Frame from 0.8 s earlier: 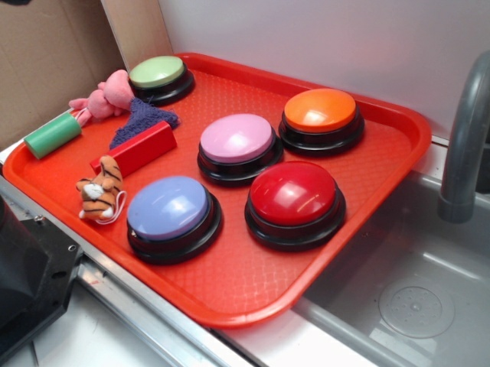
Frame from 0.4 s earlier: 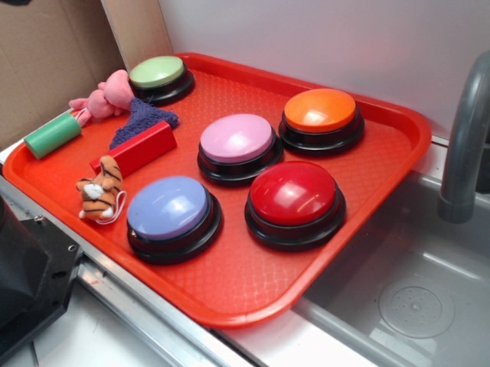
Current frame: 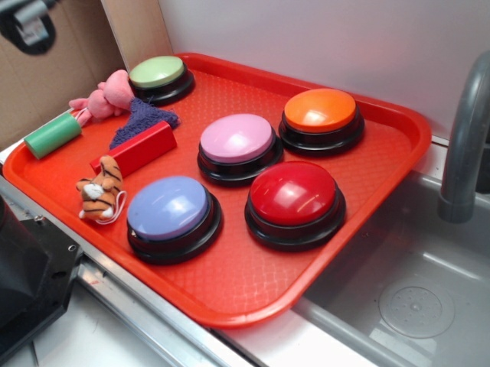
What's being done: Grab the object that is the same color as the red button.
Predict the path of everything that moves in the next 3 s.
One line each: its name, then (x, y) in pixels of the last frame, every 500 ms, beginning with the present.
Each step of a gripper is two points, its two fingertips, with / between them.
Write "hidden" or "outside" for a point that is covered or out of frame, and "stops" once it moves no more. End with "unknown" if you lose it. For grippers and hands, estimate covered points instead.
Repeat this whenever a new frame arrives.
red rectangular block: (135, 151) (135, 151) (135, 151) (135, 151) (139, 155) (115, 117) (100, 94)
robot's right gripper: (24, 29)/(52, 52) (72, 98)/(98, 121) (102, 129)/(127, 150) (120, 149)/(145, 170) (132, 161)/(149, 175) (118, 141)/(133, 151) (69, 77)/(87, 82)

